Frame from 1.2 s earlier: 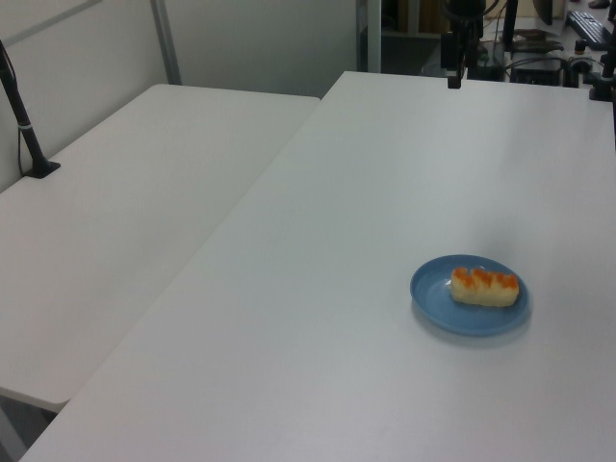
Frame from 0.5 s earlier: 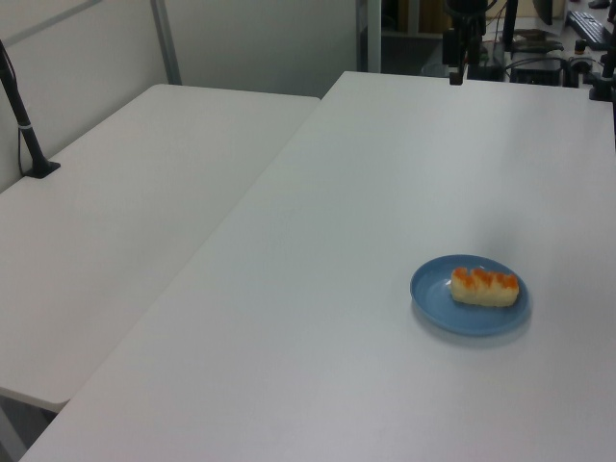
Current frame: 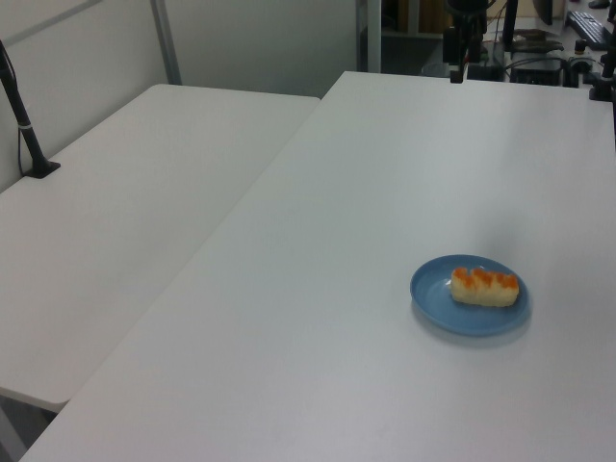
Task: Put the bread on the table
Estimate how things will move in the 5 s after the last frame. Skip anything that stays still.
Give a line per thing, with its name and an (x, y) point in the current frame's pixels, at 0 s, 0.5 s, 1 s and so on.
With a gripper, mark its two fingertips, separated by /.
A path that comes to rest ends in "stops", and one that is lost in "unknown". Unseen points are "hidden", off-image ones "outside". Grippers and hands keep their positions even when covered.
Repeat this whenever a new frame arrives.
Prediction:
bread loaf with orange top: (484, 288) (484, 288) (484, 288) (484, 288) (484, 288) (484, 288) (468, 275) (466, 235) (478, 212) (484, 217) (484, 222)
gripper: (473, 64)/(456, 83) (471, 67)/(455, 85) (467, 91)/(455, 111) (471, 185)/(466, 213) (484, 238)/(482, 272) (483, 272)/(483, 301) (471, 277)/(470, 294) (457, 227)/(457, 243) (478, 197)/(478, 211) (482, 197)/(482, 225) (475, 110)/(469, 135)

